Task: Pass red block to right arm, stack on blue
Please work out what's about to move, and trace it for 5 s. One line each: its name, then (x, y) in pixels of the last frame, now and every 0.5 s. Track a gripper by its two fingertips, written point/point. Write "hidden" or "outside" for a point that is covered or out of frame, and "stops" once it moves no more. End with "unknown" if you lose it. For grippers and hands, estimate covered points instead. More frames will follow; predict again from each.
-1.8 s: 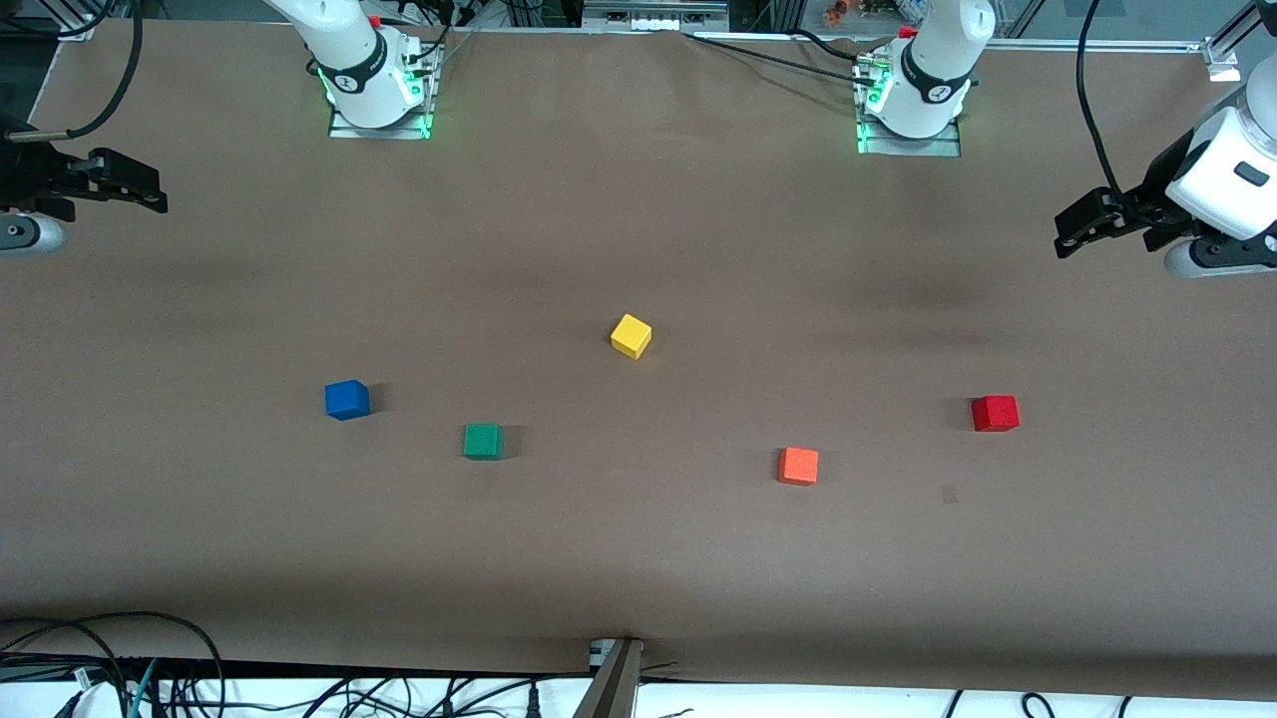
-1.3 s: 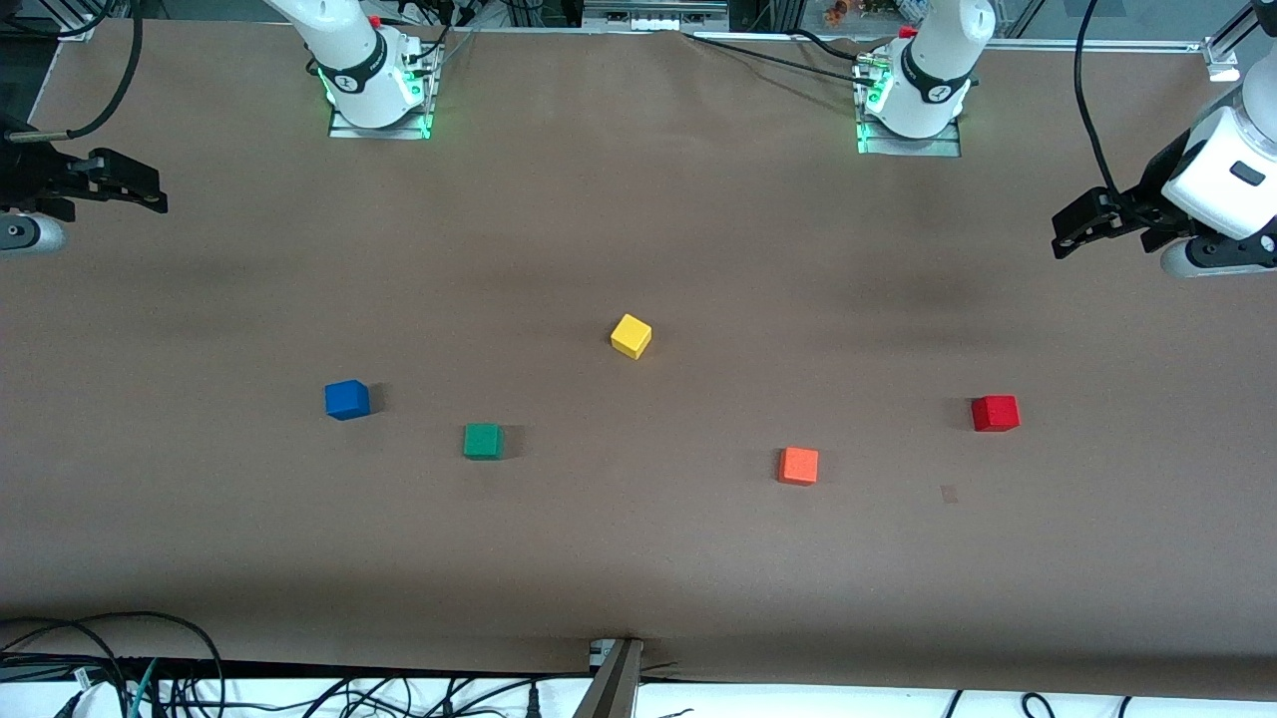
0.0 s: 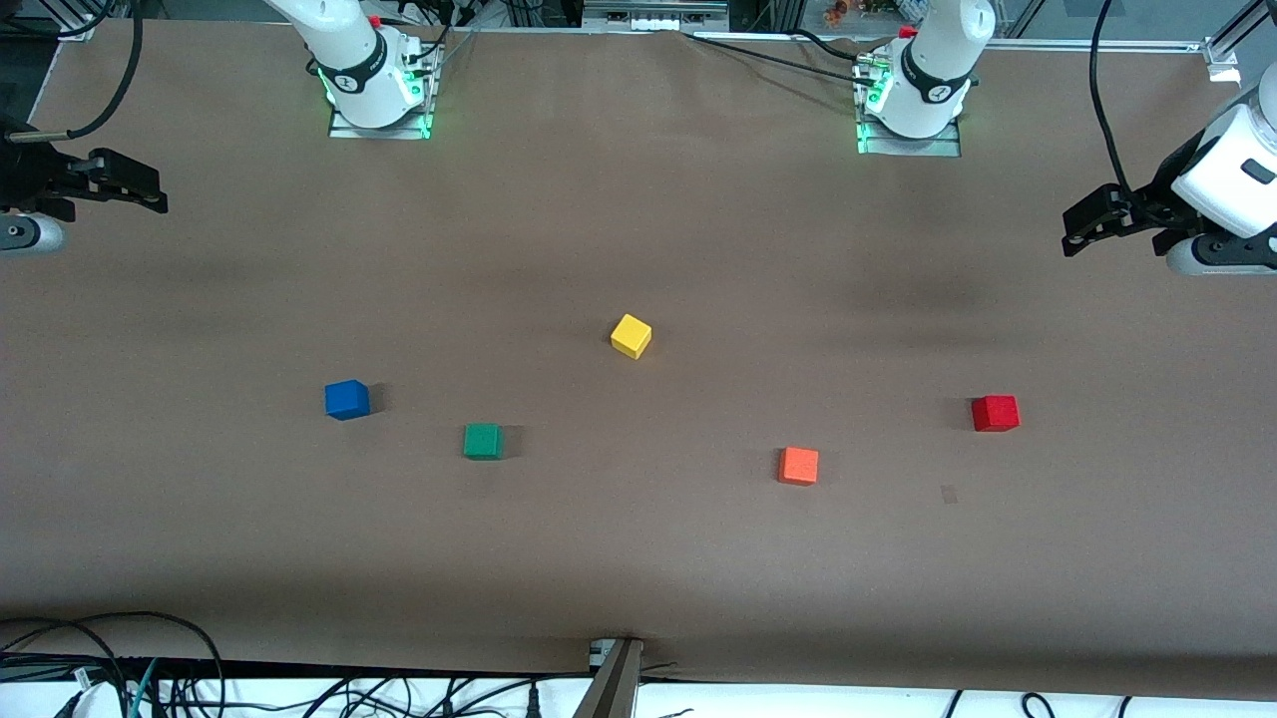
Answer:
robot's left gripper: (1068, 247)/(1151, 246) (1068, 247)/(1151, 246) (1068, 247)/(1151, 246) (1075, 249)/(1158, 247) (1076, 233)/(1159, 230) (1094, 202)/(1181, 198) (1157, 200)/(1260, 198) (1250, 214)/outside (1271, 292)/outside (1230, 329)/(1249, 389) (1140, 366)/(1146, 421)

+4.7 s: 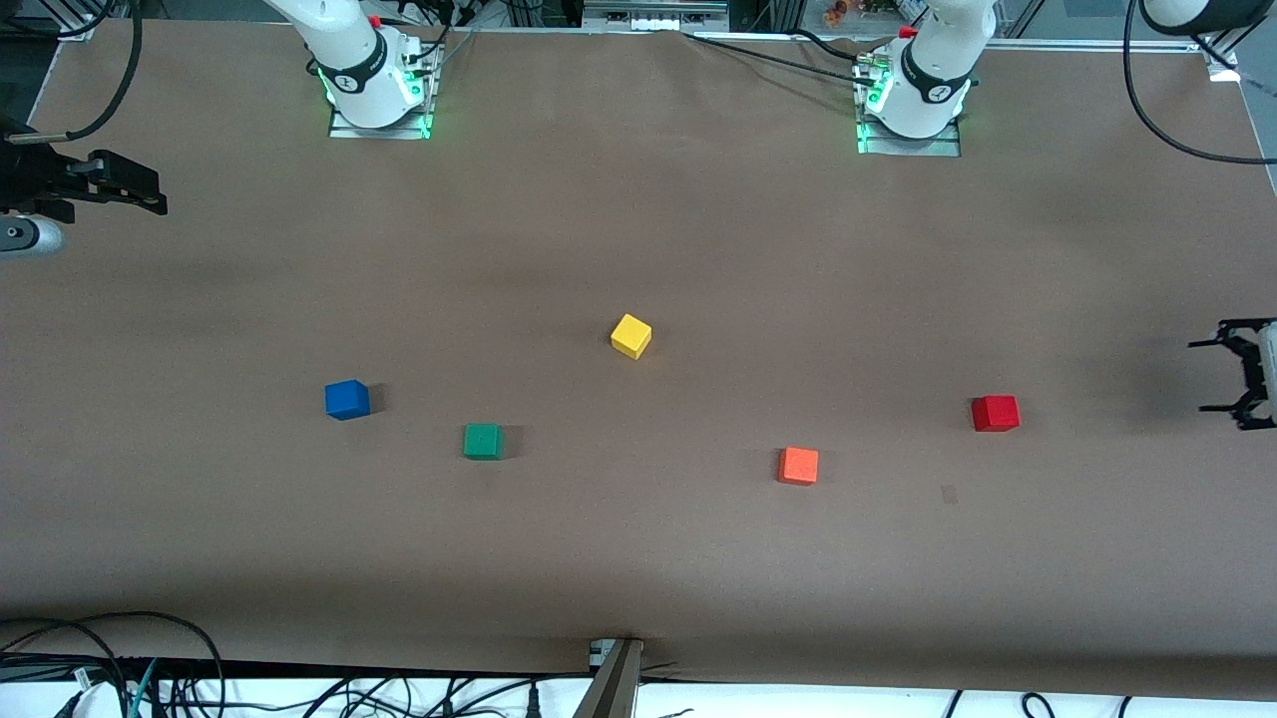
red block: (996, 413) (996, 413) (996, 413) (996, 413) (996, 413) (996, 413) (994, 409) (970, 406) (881, 397) (768, 387) (655, 379)
robot's left gripper: (1195, 348)/(1206, 407) (1104, 374)/(1109, 428) (1039, 380)/(1043, 431) (1013, 385)/(1018, 436) (1001, 389)/(1007, 440) (992, 386)/(997, 437) (989, 393)/(992, 428) (980, 398)/(982, 428) (879, 380)/(871, 412) (752, 366)/(741, 402) (632, 379)/(627, 420)
robot's right gripper: (75, 214)/(160, 206) (75, 214)/(160, 206) (75, 214)/(160, 207) (75, 215)/(160, 207) (75, 215)/(160, 207) (75, 215)/(160, 207) (75, 215)/(160, 207) (75, 215)/(160, 207) (76, 215)/(160, 207) (131, 232)/(205, 219) (251, 265)/(303, 244)

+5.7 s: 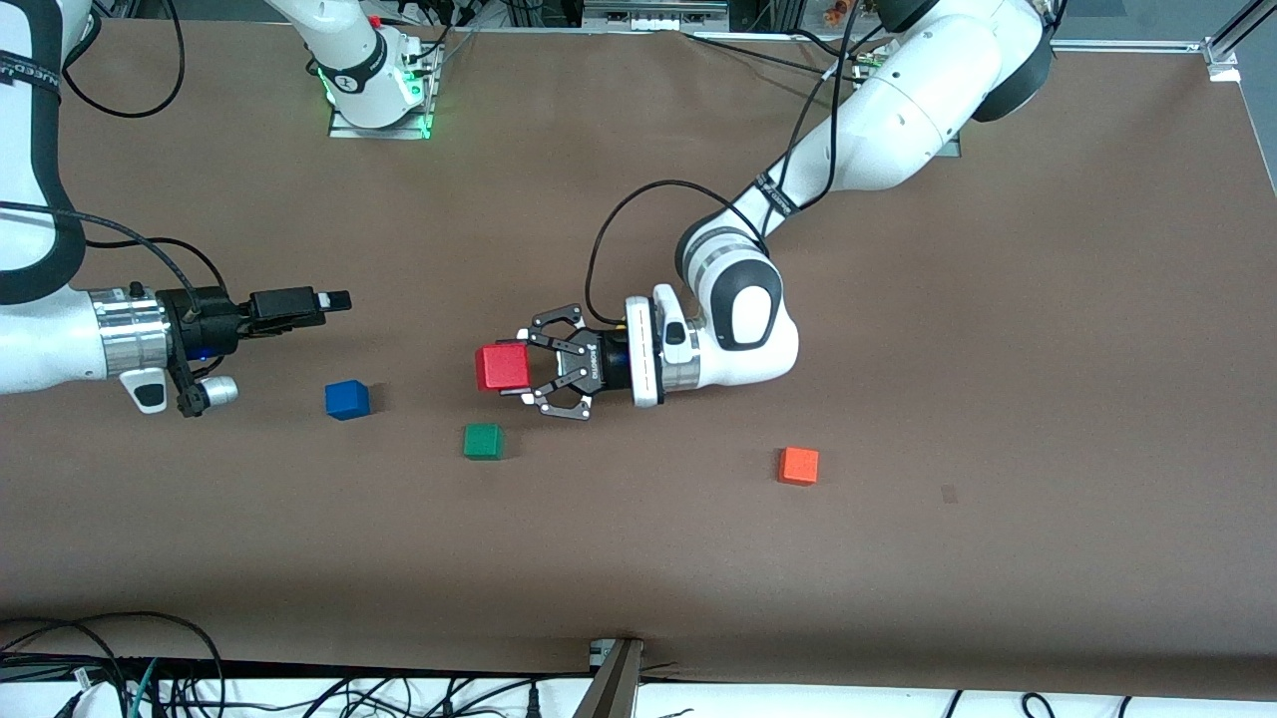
red block: (503, 367) (499, 364) (496, 362) (495, 361) (495, 361) (495, 363) (495, 364) (494, 366) (493, 369) (462, 378) (427, 388)
robot's left gripper: (495, 348)/(498, 391) (488, 346)/(493, 388) (486, 344)/(490, 387) (487, 346)/(492, 389) (486, 346)/(491, 389) (486, 346)/(491, 389) (486, 347)/(492, 391) (485, 347)/(491, 390) (490, 346)/(498, 400) (555, 369)/(564, 441) (691, 404)/(692, 468)
robot's right gripper: (327, 315)/(350, 300) (389, 331)/(407, 315) (421, 347)/(437, 339) (450, 345)/(470, 341) (456, 351)/(478, 347) (469, 354)/(493, 351) (487, 352)/(509, 348) (495, 352)/(510, 349) (494, 354)/(509, 351) (489, 361)/(504, 359) (414, 375)/(441, 370)

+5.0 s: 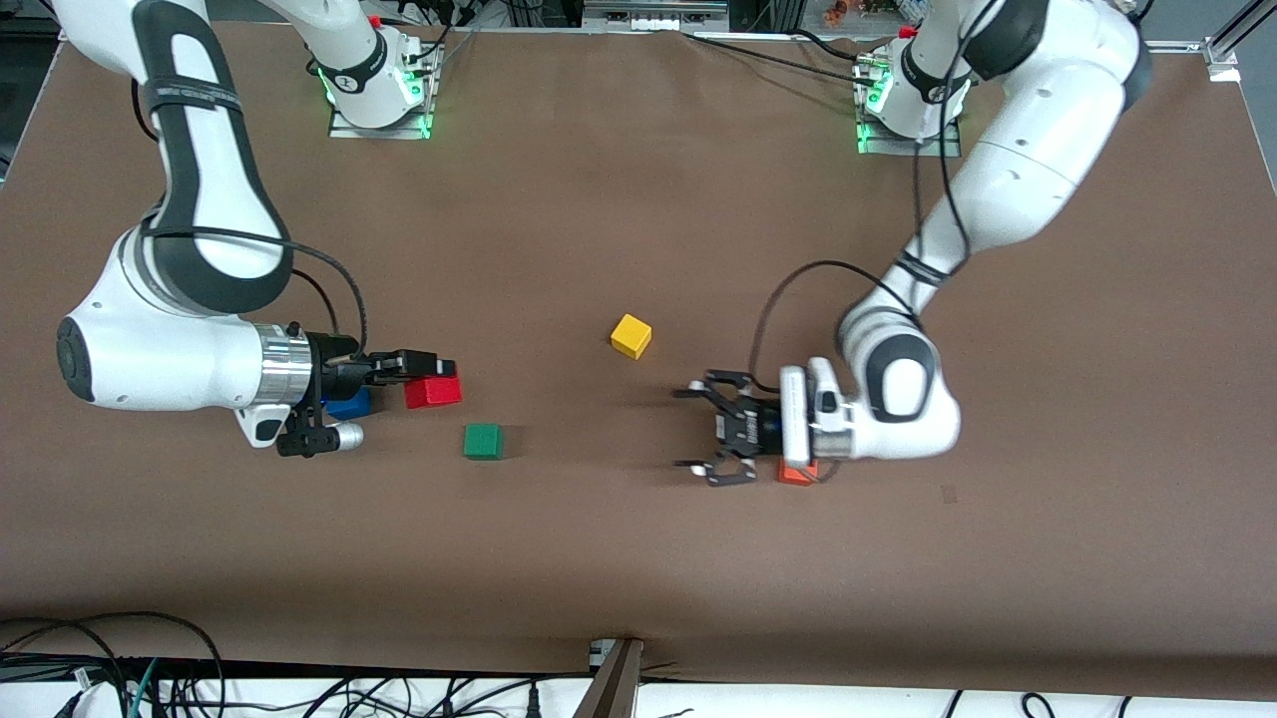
red block: (433, 387) (359, 397) (349, 403) (343, 401) (337, 399) stops
robot's left gripper: (675, 399)/(676, 463) (843, 434)/(846, 495) (973, 431)/(967, 490) (1086, 402)/(1078, 467) (1143, 333)/(1163, 411) (1081, 241)/(1148, 295) (1042, 258)/(1124, 278) (1091, 271)/(1175, 281) (1083, 263)/(1166, 267) (1092, 260)/(1175, 262) (1098, 261)/(1182, 263)
robot's right gripper: (423, 374)/(449, 369) (339, 384)/(374, 376) (328, 394)/(362, 387) (314, 392)/(348, 386) stops

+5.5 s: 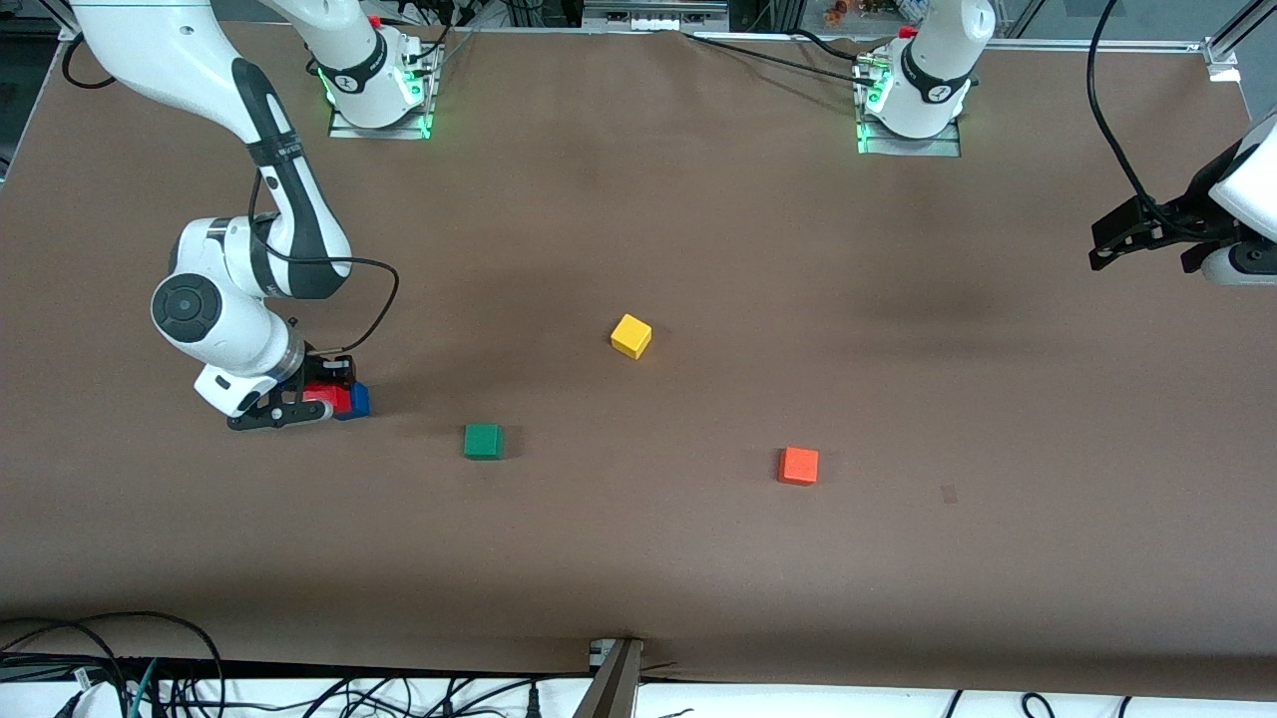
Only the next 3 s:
robot's right gripper: (310, 390)/(344, 385) (315, 391)/(348, 386) (313, 392)/(351, 386) (283, 395)/(343, 386) (216, 361)/(285, 347) (148, 297)/(224, 283) (71, 214)/(158, 197)

